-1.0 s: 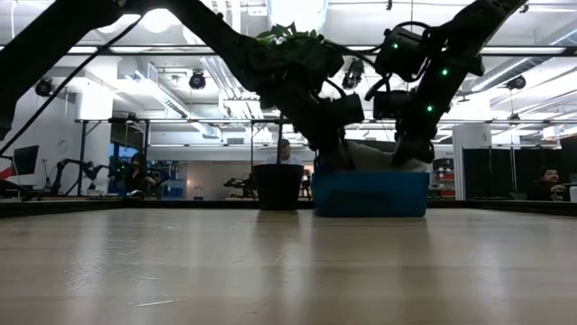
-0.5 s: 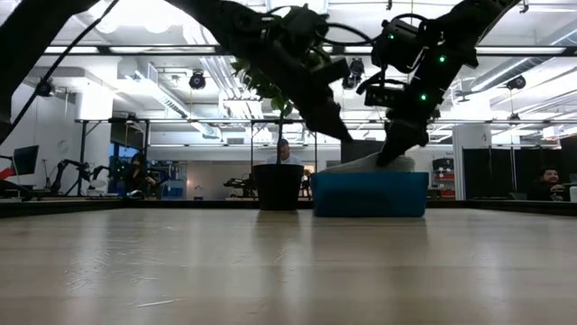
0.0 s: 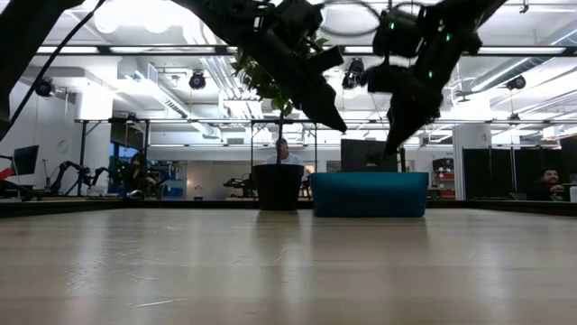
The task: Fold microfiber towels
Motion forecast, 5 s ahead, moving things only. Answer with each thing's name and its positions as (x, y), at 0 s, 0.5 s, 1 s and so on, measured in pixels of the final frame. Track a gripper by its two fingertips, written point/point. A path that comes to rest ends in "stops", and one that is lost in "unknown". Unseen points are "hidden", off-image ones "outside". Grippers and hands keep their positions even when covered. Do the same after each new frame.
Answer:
robot's left gripper: (336, 119)/(342, 126) (335, 154)/(336, 158) (325, 166)/(325, 167) (290, 28)/(291, 24) outside outside outside (143, 7)/(142, 2) (149, 32)/(147, 27) (152, 52)/(151, 46) (143, 97)/(141, 92)
robot's right gripper: (385, 159)/(384, 159) (391, 163)/(393, 164) (387, 161)/(388, 161) (378, 5)/(377, 11) outside outside outside outside outside outside outside/(468, 2)

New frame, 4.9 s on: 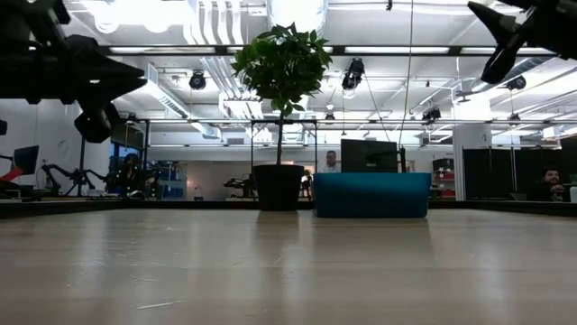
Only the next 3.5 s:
robot's left gripper: (148, 94)/(147, 89) (135, 102)/(132, 97) (135, 108)/(133, 103) stops
robot's right gripper: outside/(468, 1) (460, 33)/(455, 41) (457, 60)/(453, 67) stops

